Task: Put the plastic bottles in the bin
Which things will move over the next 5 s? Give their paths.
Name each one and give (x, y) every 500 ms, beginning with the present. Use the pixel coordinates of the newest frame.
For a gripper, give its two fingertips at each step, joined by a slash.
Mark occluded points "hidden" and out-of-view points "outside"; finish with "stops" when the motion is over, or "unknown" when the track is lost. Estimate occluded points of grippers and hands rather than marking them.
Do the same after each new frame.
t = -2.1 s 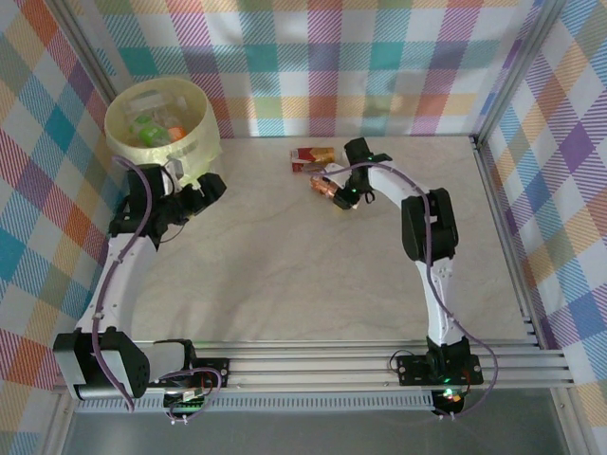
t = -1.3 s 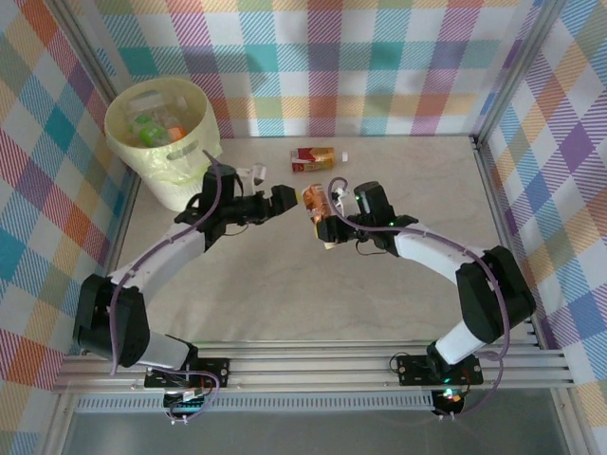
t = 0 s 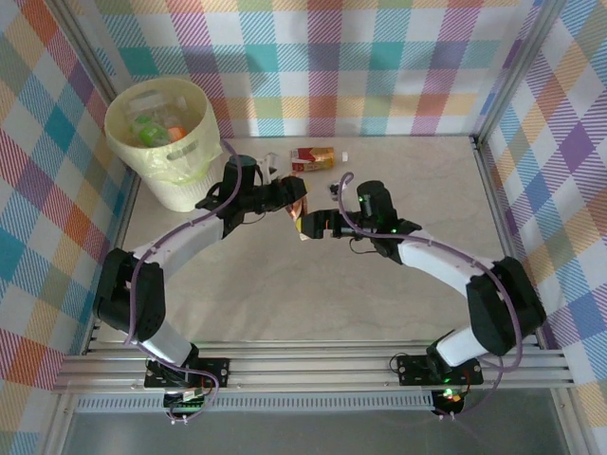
orange-label plastic bottle: (296, 204) (257, 175) (203, 128) (188, 98) (184, 101) (189, 109) stops
robot's left gripper: (297, 194)/(308, 189) (249, 160)/(264, 156) (182, 109)/(202, 104) (166, 75)/(188, 74) (163, 83)/(185, 83) (165, 93)/(201, 88) (182, 103)/(214, 93) (203, 117)/(229, 107) (215, 168)/(240, 158) (200, 195)/(228, 182) (203, 202)/(231, 187)
robot's right gripper: (298, 223)/(317, 220) (326, 205)/(354, 202) (329, 206)/(358, 202) (329, 206)/(358, 202) (327, 208)/(356, 204) (328, 209)/(357, 206) (340, 205)/(370, 208) (338, 189)/(368, 187) (335, 178)/(359, 163) (329, 171)/(344, 149) (319, 166)/(330, 144)

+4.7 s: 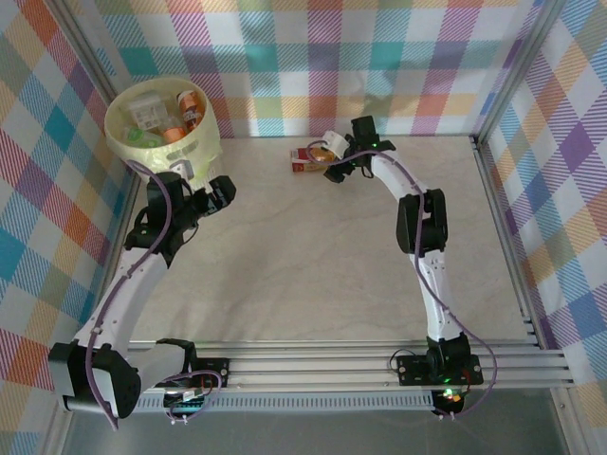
red and gold plastic bottle: (317, 158) (311, 156) (312, 158) (320, 159) (311, 183) (303, 190) (298, 189) (285, 186) (268, 178) (224, 142) (186, 113)
robot's left gripper: (200, 197)/(228, 184) (205, 205)/(233, 190) (207, 204)/(233, 189) (222, 205)/(245, 190) (267, 196)/(282, 182) (279, 192)/(291, 174) (296, 183)/(303, 173) (286, 187)/(296, 177) (262, 171)/(278, 164) (214, 132)/(238, 128) (151, 91)/(179, 86)
robot's right gripper: (327, 171)/(339, 149) (318, 171)/(327, 150) (321, 174)/(327, 161) (330, 179)/(338, 168) (320, 205)/(331, 198) (307, 214)/(317, 208) (301, 215)/(309, 209) (305, 225)/(323, 212) (332, 196)/(363, 191) (345, 193)/(379, 192) (344, 192)/(378, 191)

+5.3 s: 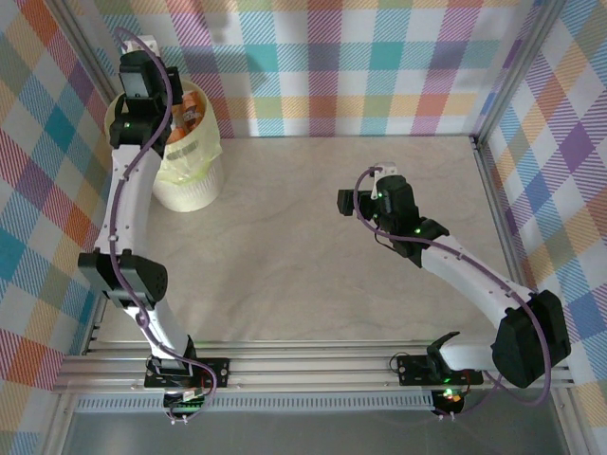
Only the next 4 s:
red and gold plastic bottle: (169, 102) (172, 110) stops
robot's left gripper: (136, 75)/(163, 72) (140, 104)/(164, 91) (136, 108)/(165, 85) (167, 94)/(186, 80) (149, 118)/(169, 100) (141, 125)/(168, 100) (125, 196)/(155, 172) (146, 259)/(174, 238) (173, 238)/(205, 229)
robot's right gripper: (344, 192)/(378, 191) (345, 196)/(379, 194) (346, 200)/(379, 198) (346, 201)/(379, 199) (345, 203)/(378, 202) (355, 202)/(389, 201) (402, 213)/(437, 214) (397, 221)/(429, 220) (399, 221)/(430, 221)

